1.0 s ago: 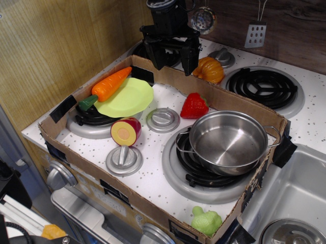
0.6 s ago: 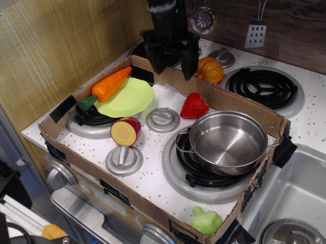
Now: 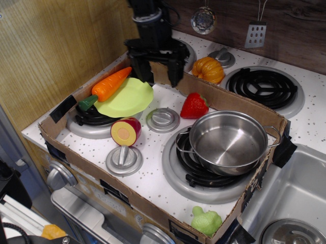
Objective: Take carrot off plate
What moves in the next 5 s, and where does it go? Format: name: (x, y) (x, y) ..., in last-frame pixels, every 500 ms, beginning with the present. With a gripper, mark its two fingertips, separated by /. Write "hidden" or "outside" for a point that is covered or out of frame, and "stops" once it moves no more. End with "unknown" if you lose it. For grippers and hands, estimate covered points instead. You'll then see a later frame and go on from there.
orange toy carrot: (106, 87) (106, 87) (106, 87) (107, 92) (109, 96) (107, 96) (108, 95) (125, 99) (162, 120) (167, 142) (163, 161)
black robot gripper: (144, 82)/(174, 87) (119, 81)/(148, 87) (105, 78)/(134, 86) (102, 87)/(129, 95) (104, 90)/(127, 97) (103, 91)/(122, 97) (103, 90)/(122, 97) (112, 101)/(135, 97) (146, 121)/(170, 116) (149, 143)/(174, 137) (144, 162)/(169, 154)

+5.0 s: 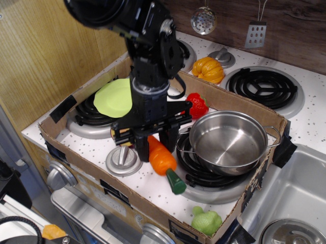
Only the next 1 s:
orange toy carrot: (163, 161) (159, 184) (159, 184)
black robot gripper: (144, 162)/(169, 154) (141, 172)/(177, 158) (139, 144)/(182, 134)

